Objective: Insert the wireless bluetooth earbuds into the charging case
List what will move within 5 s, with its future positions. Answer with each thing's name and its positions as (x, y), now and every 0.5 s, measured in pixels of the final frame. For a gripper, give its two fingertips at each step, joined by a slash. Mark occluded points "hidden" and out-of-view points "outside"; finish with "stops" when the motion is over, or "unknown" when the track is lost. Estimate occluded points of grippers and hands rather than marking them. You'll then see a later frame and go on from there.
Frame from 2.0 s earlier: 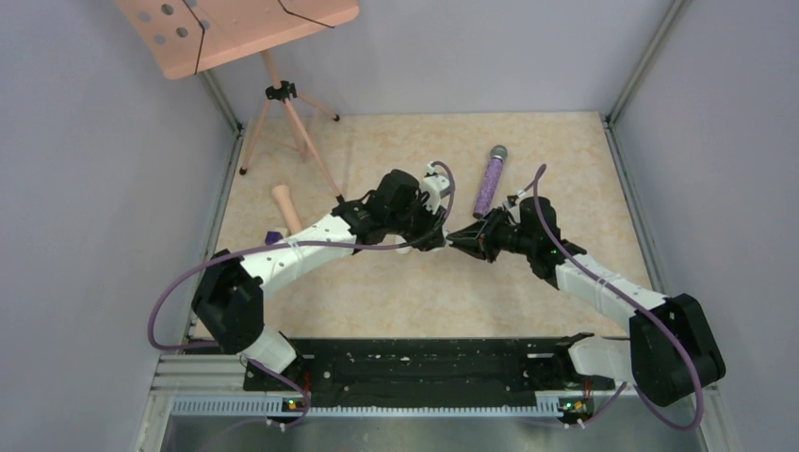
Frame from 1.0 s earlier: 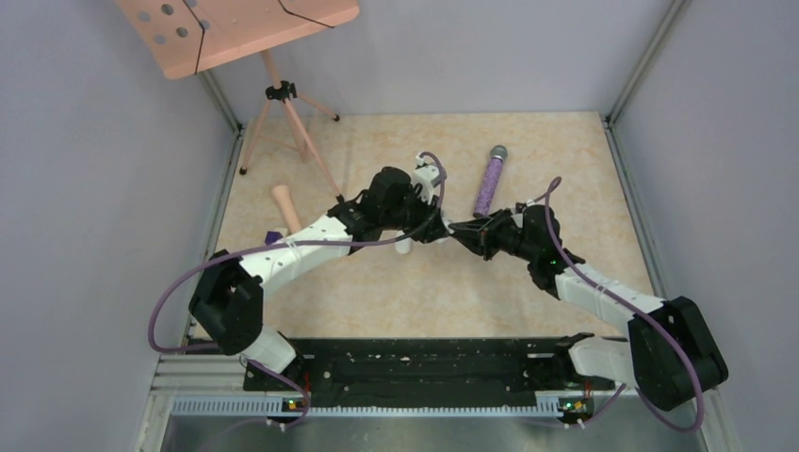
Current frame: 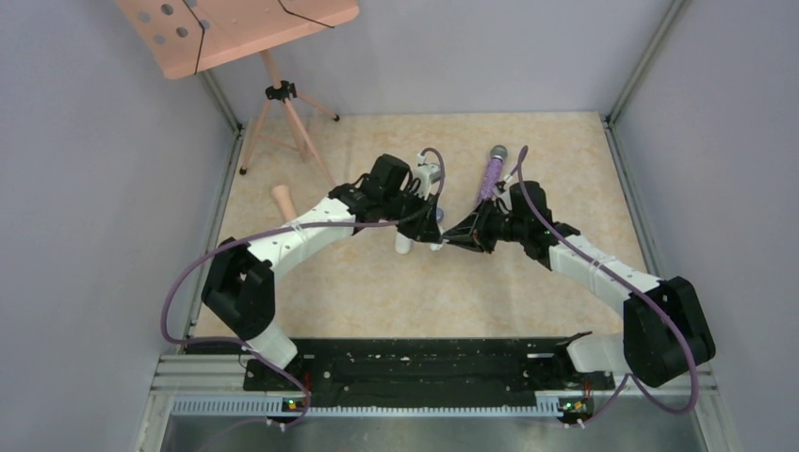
white open charging case: (437, 241) (438, 241) (438, 244) (427, 247) (405, 250) (402, 247) (401, 246) (397, 242) (395, 243) (391, 241) (387, 240)
white earbud: (443, 238) (443, 238) (440, 258) (439, 265) (439, 265) (439, 265) hidden hidden hidden hidden hidden
robot's left gripper: (437, 238)/(442, 241) (438, 238)/(443, 240) (437, 241)/(442, 243) (426, 242)/(430, 243) (400, 245)/(405, 243) (399, 243)/(404, 241) (400, 242)/(404, 240) (393, 236)/(398, 234) (392, 239)/(397, 237) (386, 235)/(391, 233) (384, 236)/(389, 235)
robot's right gripper: (443, 237)/(446, 239) (443, 234)/(446, 239) (443, 231)/(448, 238) (456, 235)/(463, 240) (444, 273)/(456, 269) (439, 272)/(452, 269) (426, 269)/(436, 266) (429, 260)/(439, 259) (425, 270)/(437, 267) (417, 272)/(427, 267) (424, 273)/(433, 266)

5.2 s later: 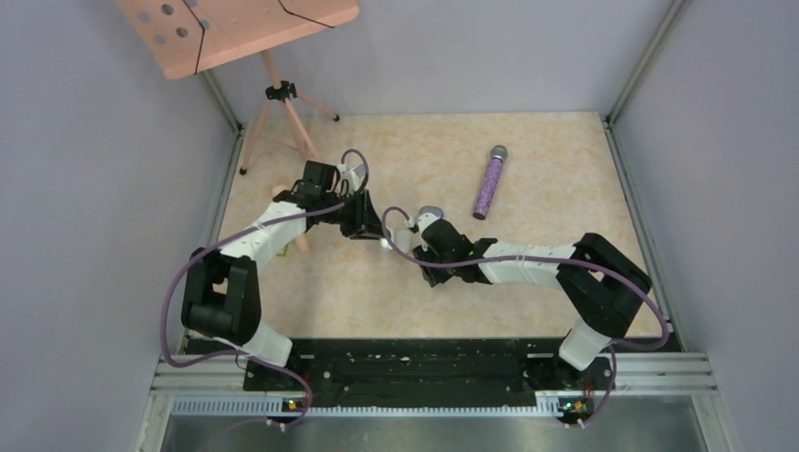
white open charging case: (386, 241) (386, 242) (388, 246) (394, 248) (403, 245) (408, 242) stops
white earbud: hidden hidden hidden hidden (434, 221) (425, 224) (420, 226) stops
robot's left gripper: (384, 237)/(389, 235) (383, 237)/(388, 235) (384, 240)/(389, 239) (392, 243)/(396, 241) (403, 246)/(405, 242) (405, 237)/(406, 232) stops
robot's right gripper: (425, 276)/(434, 270) (426, 272)/(432, 267) (428, 269)/(431, 267) (438, 233)/(441, 231) (431, 217)/(434, 213) (424, 225)/(427, 222) (416, 229)/(418, 225) stops

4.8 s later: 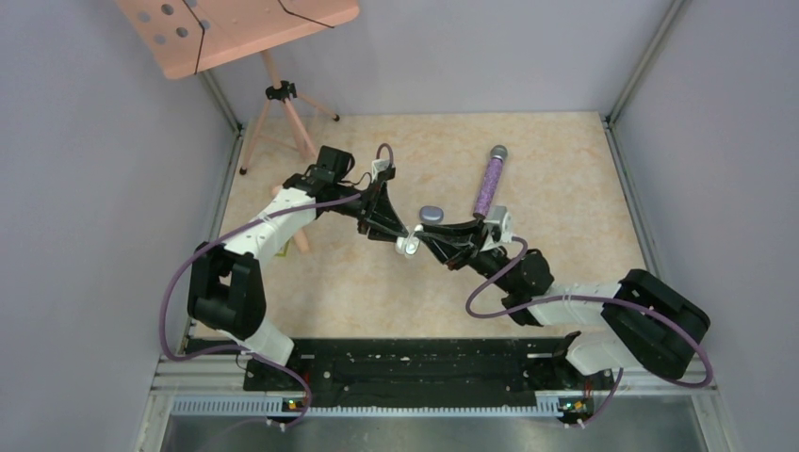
white open charging case: (409, 245) (412, 241) (414, 240) (415, 241) (417, 240) (416, 240) (412, 241) (389, 230) (373, 228) stops
robot's left gripper: (407, 239)/(408, 234) (412, 236)/(413, 231) (414, 234)/(415, 229) (415, 234)/(416, 228) (416, 234)/(418, 229) (418, 235)/(419, 230) (416, 238)/(417, 233) (386, 225)/(389, 220) (366, 225)/(369, 219) stops
robot's right gripper: (417, 229)/(419, 225) (421, 227)/(423, 223) (420, 228)/(422, 224) (423, 228)/(425, 225) (421, 226)/(423, 223) (429, 223)/(431, 220) (447, 216)/(448, 216) (434, 187)/(441, 186) (411, 215)/(420, 214) (404, 216)/(414, 214) (406, 213)/(414, 211)

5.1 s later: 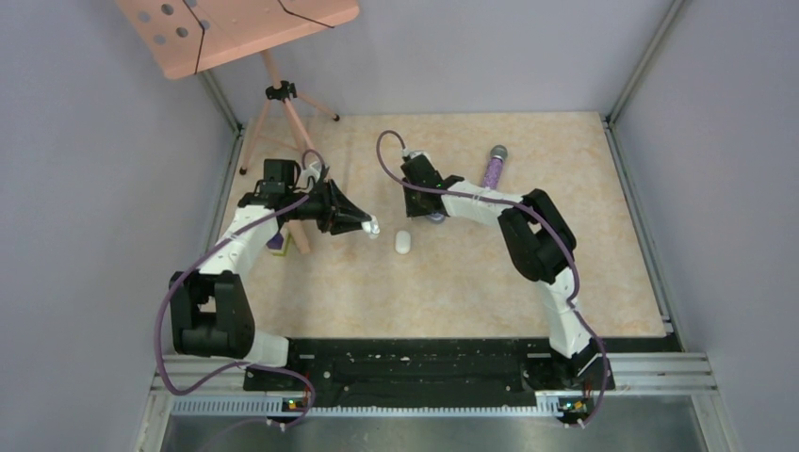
white open charging case: (371, 227) (371, 231) (371, 237) (373, 240) (377, 242) (379, 243) stops
robot's left gripper: (367, 224)/(370, 218) (367, 227)/(370, 221) (367, 234)/(370, 229) (368, 237)/(371, 232) (375, 240)/(378, 234) stops
robot's right gripper: (408, 213)/(412, 212) (427, 221)/(428, 221) (472, 245)/(474, 245) (452, 258)/(468, 256) (472, 256)/(487, 256) (484, 249)/(495, 250) (495, 234)/(505, 236) (476, 248)/(490, 250) (472, 233)/(483, 233) (475, 243)/(489, 239) (469, 259)/(483, 258)

